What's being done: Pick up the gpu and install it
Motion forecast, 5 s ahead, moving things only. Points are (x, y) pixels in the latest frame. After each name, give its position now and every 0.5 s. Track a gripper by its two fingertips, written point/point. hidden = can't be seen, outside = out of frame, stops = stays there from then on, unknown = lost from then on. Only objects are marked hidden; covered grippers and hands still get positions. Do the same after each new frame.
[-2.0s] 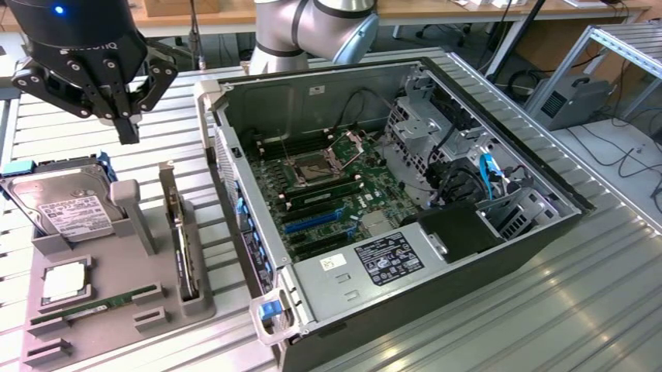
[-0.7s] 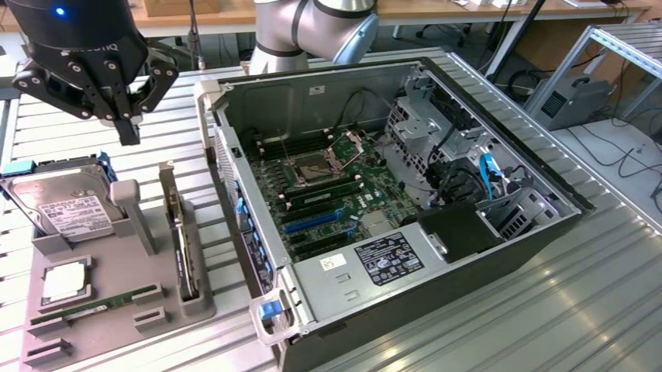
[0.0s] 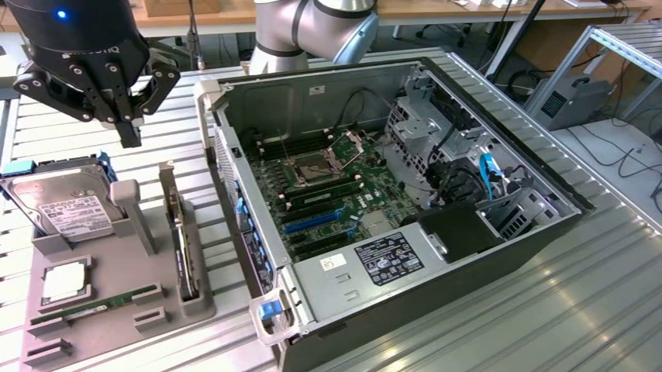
gripper: (134, 141)/(133, 141) (134, 142)/(133, 143) (134, 144)/(134, 144) (134, 145)/(134, 145) (135, 146)/(134, 146) (135, 146)/(134, 147) (135, 147)/(134, 147) (135, 148)/(134, 148) (135, 150)/(135, 150) (136, 153)/(135, 153) (137, 159)/(136, 159)

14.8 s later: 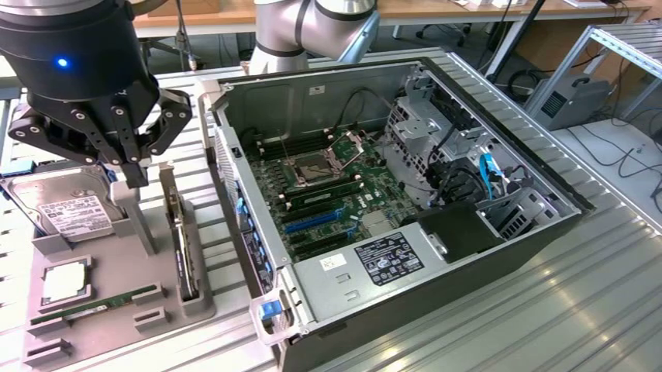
gripper: (141, 180)/(140, 180) (141, 182)/(140, 182) (141, 183)/(140, 183) (141, 184)/(141, 184) (142, 185)/(141, 185) (142, 187)/(141, 187) (142, 188)/(141, 188) (142, 190)/(142, 190) stops

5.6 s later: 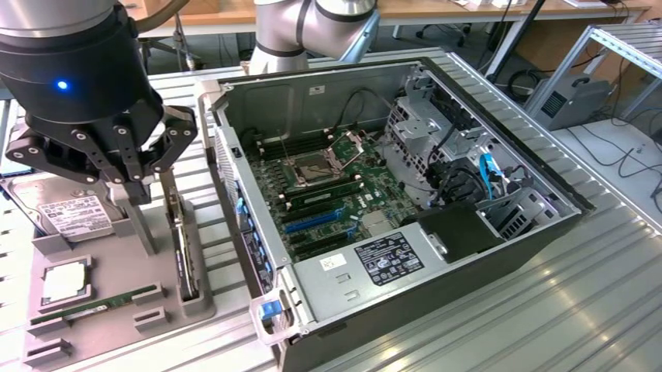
gripper: (143, 196)/(143, 197) (144, 199)/(143, 199) (144, 200)/(143, 200) (144, 202)/(144, 202) (144, 202)/(144, 202) (144, 202)/(144, 203) (144, 202)/(144, 203) (151, 201)/(137, 204) (161, 199)/(126, 206) stops

